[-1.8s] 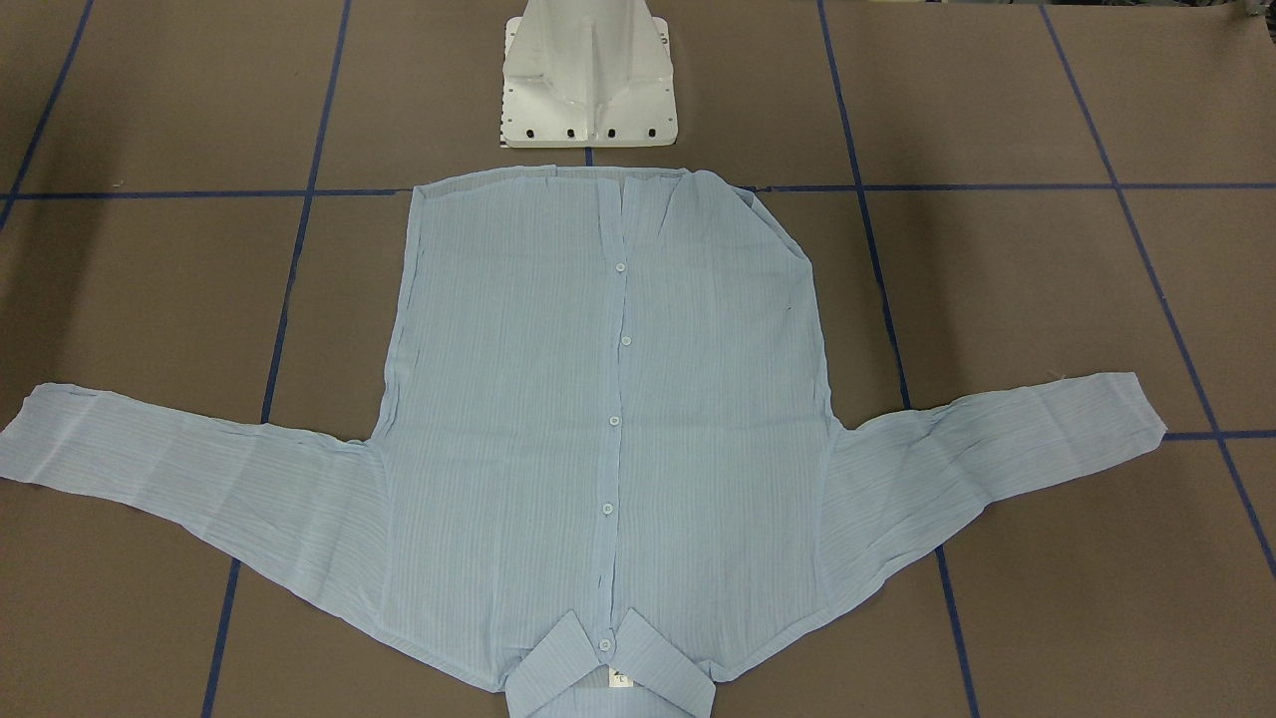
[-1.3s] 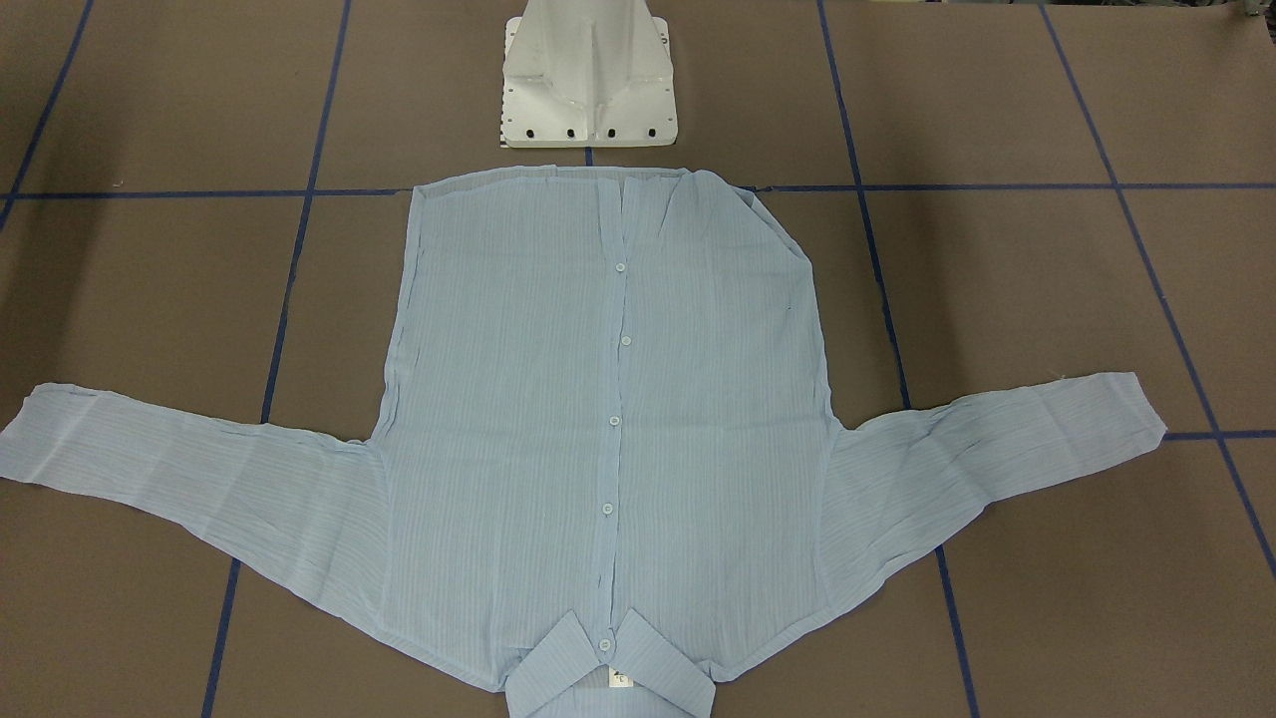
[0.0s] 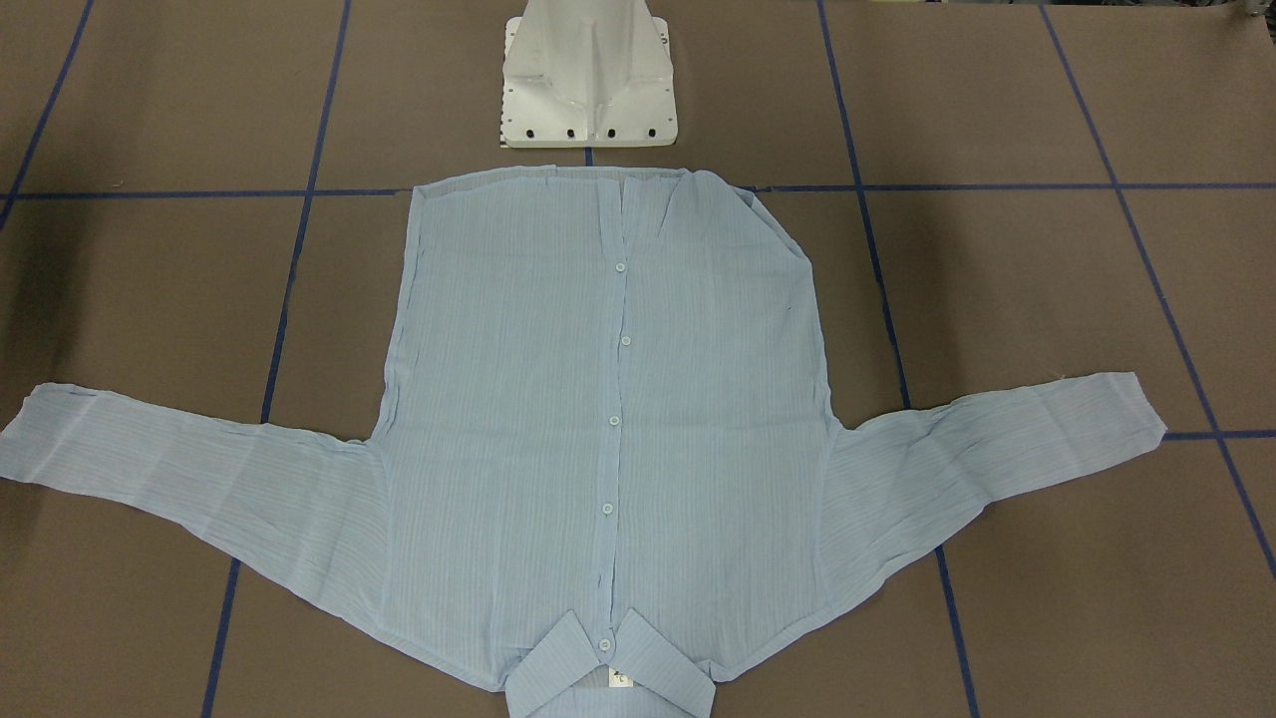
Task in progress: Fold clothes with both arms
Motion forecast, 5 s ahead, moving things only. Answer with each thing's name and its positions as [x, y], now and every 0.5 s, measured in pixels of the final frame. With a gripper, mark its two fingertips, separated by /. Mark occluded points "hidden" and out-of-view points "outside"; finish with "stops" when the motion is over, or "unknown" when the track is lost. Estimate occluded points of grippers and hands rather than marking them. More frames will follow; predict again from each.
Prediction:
light blue button-up shirt: [598, 437] [598, 437] [598, 437] [598, 437] [598, 437] [604, 437] [616, 437] [628, 437] [639, 436] [647, 435] [650, 435]
robot's right gripper: outside [55, 415]/outside [70, 411]/[1, 421] [59, 409]/outside [36, 417]/[23, 418] [32, 418]/[31, 418] [52, 408]/[52, 408] [164, 417]/[163, 417] [397, 396]/[397, 396] [578, 360]/[578, 360] [667, 414]/[667, 414]

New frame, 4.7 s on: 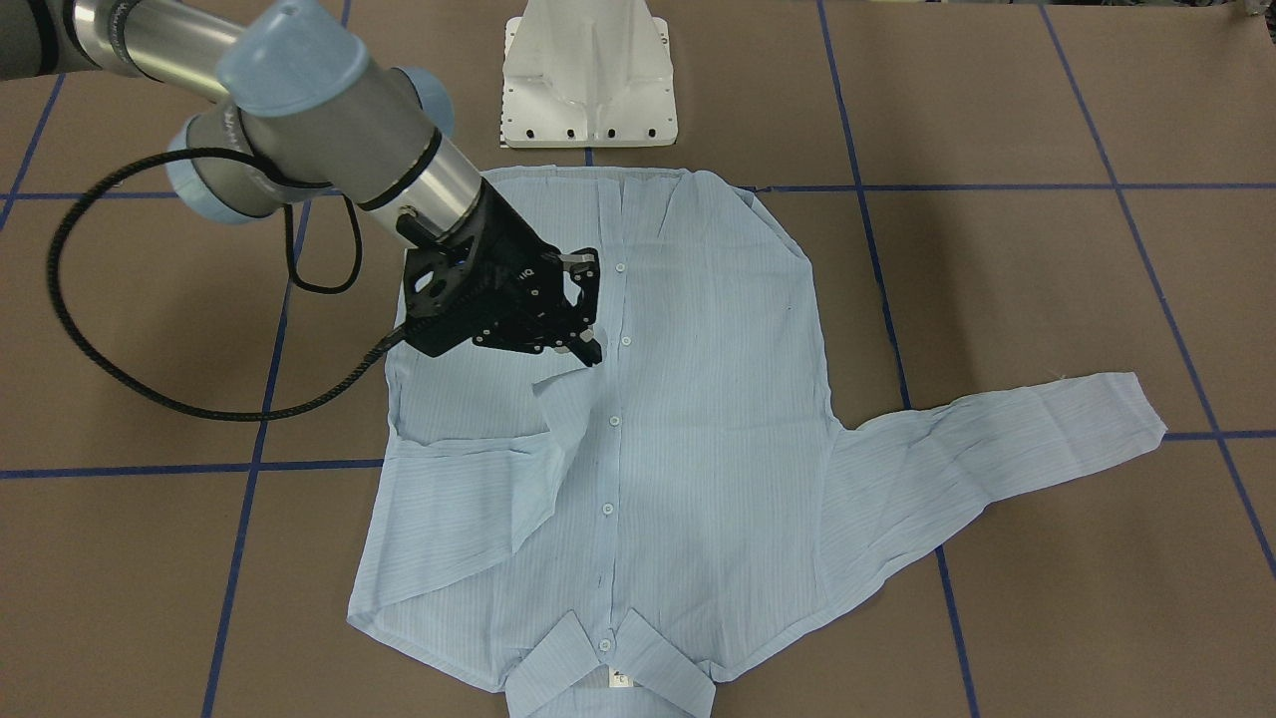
robot's left gripper: outside outside outside outside [1252, 381]/[1187, 380] [1203, 402]/[1146, 407] [1196, 423]/[1148, 428] [1184, 426]/[1143, 431] stops
robot's right gripper: [604, 364]/[603, 364] [703, 435]/[703, 435] [790, 419]/[754, 433] [804, 398]/[729, 425] [725, 383]/[641, 398] [593, 368]/[503, 383] [560, 366]/[469, 383] [550, 370]/[460, 386] stops

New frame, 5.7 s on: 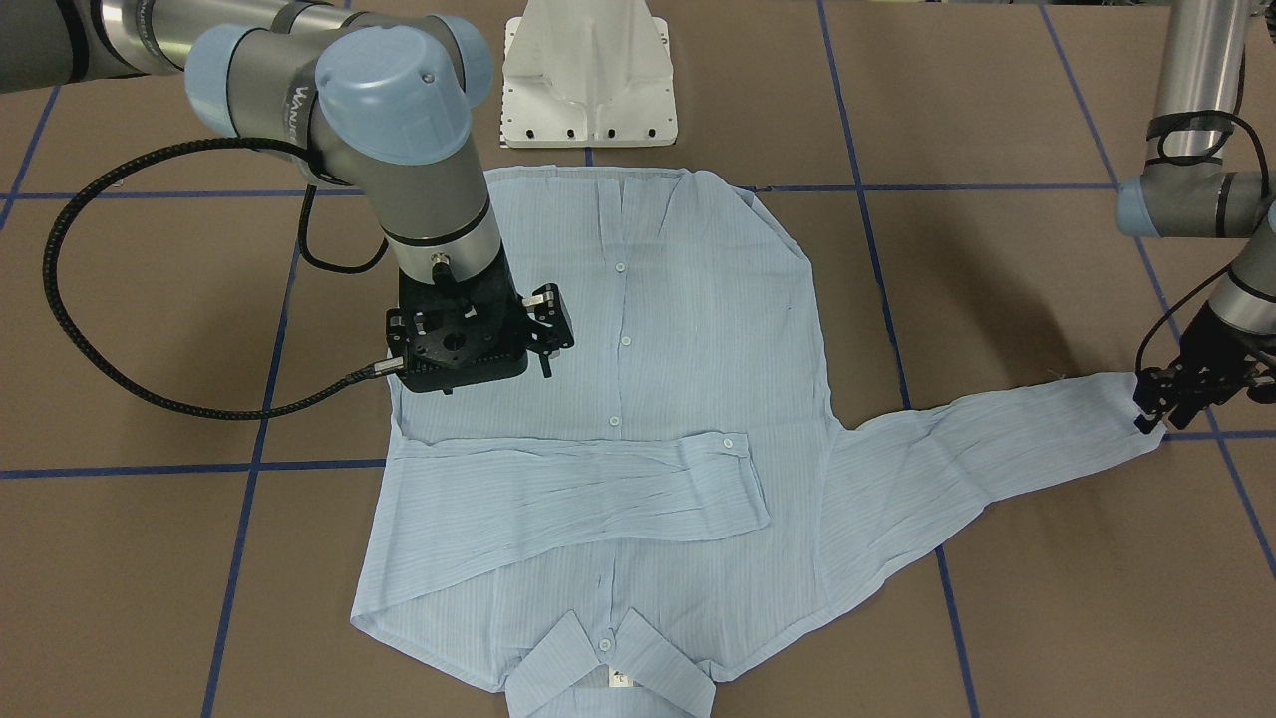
light blue button-up shirt: [650, 435] [649, 435] [649, 435] [648, 435] [645, 435] [634, 435] [624, 435] [617, 435] stops
robot's left gripper: [1174, 426]/[1141, 430] [1170, 427]/[1143, 430] [1156, 429]/[1149, 430] [1139, 428]/[1139, 428] [1109, 427]/[1108, 427] [1007, 411]/[1006, 412] [825, 358]/[824, 358] [743, 348]/[743, 349] [717, 415]/[716, 415] [700, 438]/[700, 439] [684, 436]/[684, 437]
robot's right gripper: [541, 373]/[451, 388] [531, 375]/[442, 391] [520, 377]/[431, 394] [493, 379]/[402, 395] [384, 396]/[290, 410] [229, 409]/[130, 425] [110, 411]/[5, 430] [93, 411]/outside stops

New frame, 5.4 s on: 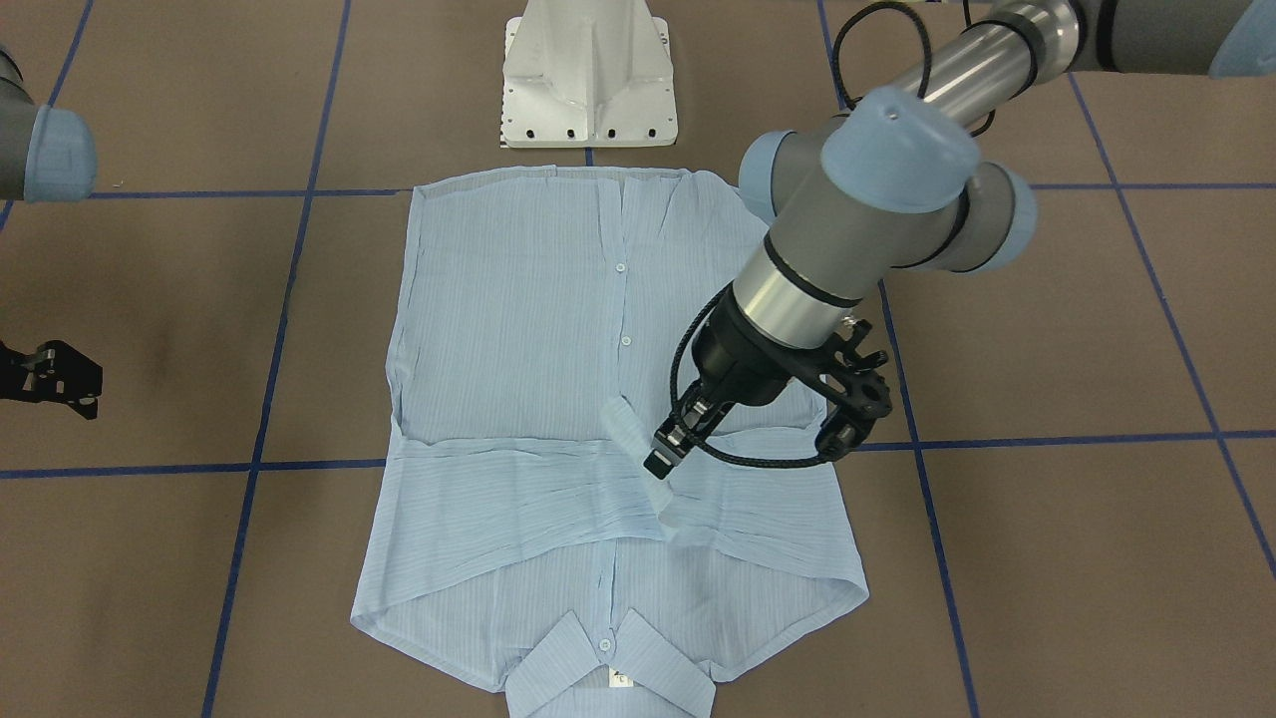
robot's left gripper: [656, 470]/[656, 471] [547, 449]/[547, 450] [517, 440]/[516, 441] [504, 448]/[504, 449] [489, 428]/[448, 441] [577, 389]/[520, 399] [700, 289]/[637, 290] [778, 223]/[714, 218] stops
robot's right gripper: [91, 411]/outside [95, 414]/outside [97, 414]/outside [98, 415]/outside [99, 417]/outside [147, 379]/[54, 396] [264, 286]/[187, 297] [366, 233]/[297, 239] [420, 199]/[356, 205] [441, 197]/[385, 202] [435, 199]/[402, 202]

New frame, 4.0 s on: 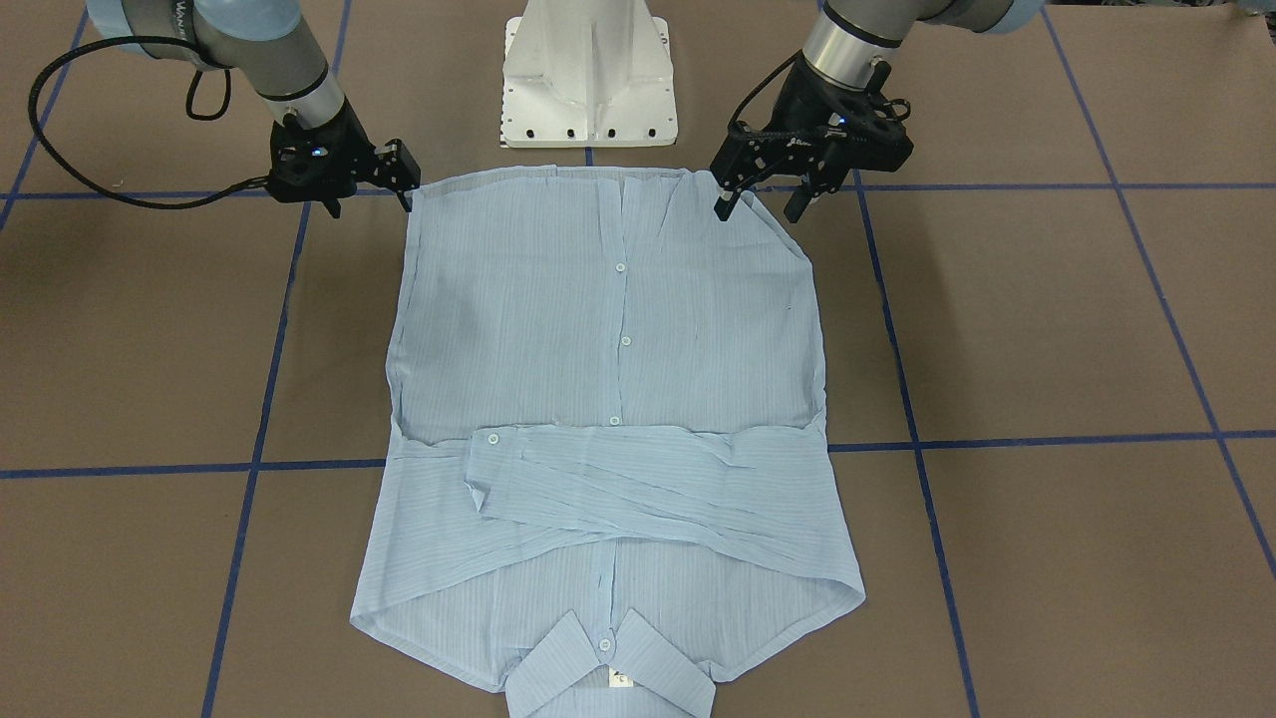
robot's left gripper: [786, 222]/[722, 219] [785, 220]/[720, 217] [784, 220]/[720, 216] [783, 220]/[719, 216] [784, 221]/[720, 218] [792, 224]/[728, 223] [790, 194]/[733, 202] [779, 191]/[730, 203] [777, 197]/[731, 209] [775, 208]/[734, 220] [765, 214]/[741, 221]
robot's right gripper: [418, 200]/[354, 206] [439, 196]/[384, 202] [436, 199]/[401, 203] [431, 199]/[402, 202] [422, 200]/[416, 201] [424, 192]/[424, 192] [433, 181]/[432, 181] [430, 186]/[429, 186] stops

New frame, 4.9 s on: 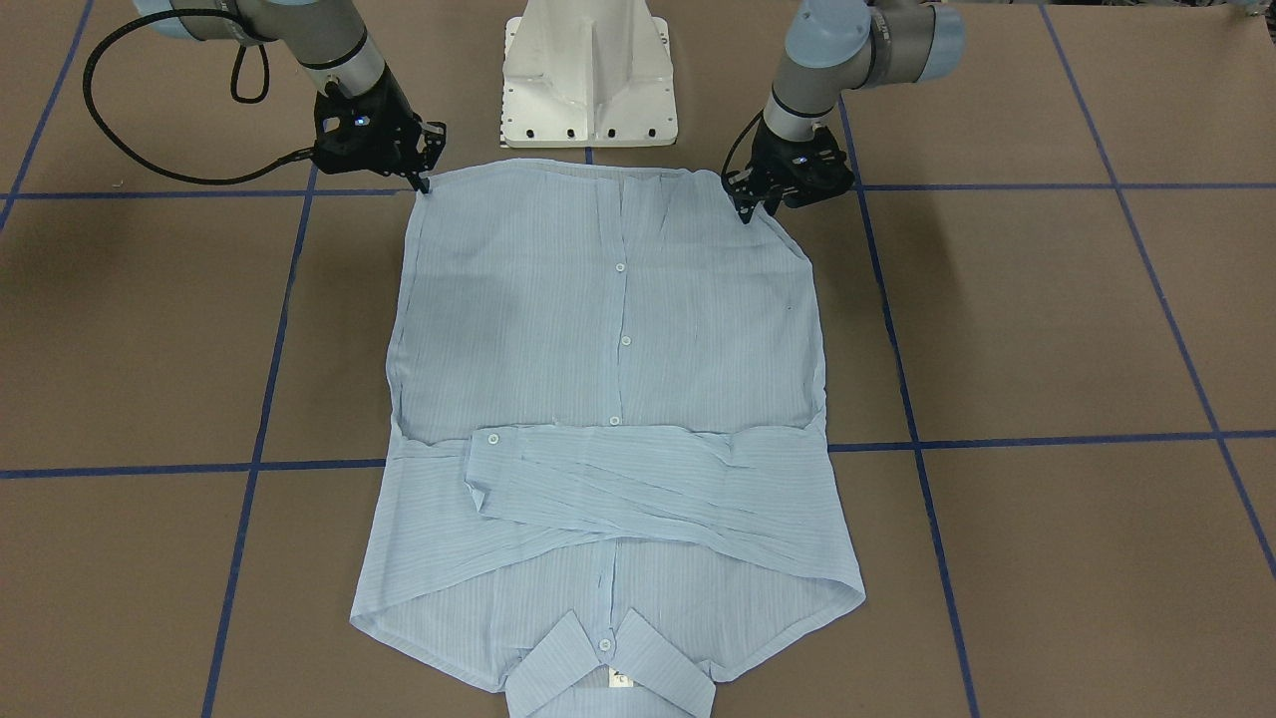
robot's left gripper: [766, 214]/[742, 221] [753, 215]/[745, 217] [750, 212]/[750, 212] [762, 222]/[762, 222] [762, 216]/[761, 216] [773, 190]/[773, 190] [775, 185]/[775, 185] [776, 186]/[775, 186] [778, 189]/[778, 189] [775, 192]/[775, 192] [771, 220]/[770, 220]
robot's right gripper: [425, 191]/[425, 191] [424, 191]/[424, 191] [421, 195]/[420, 195] [404, 198]/[404, 198] [400, 198]/[400, 198] [397, 200]/[397, 200] [379, 204]/[379, 204] [365, 211]/[365, 211] [354, 219]/[353, 219] [346, 237]/[346, 237] [367, 258]/[367, 258]

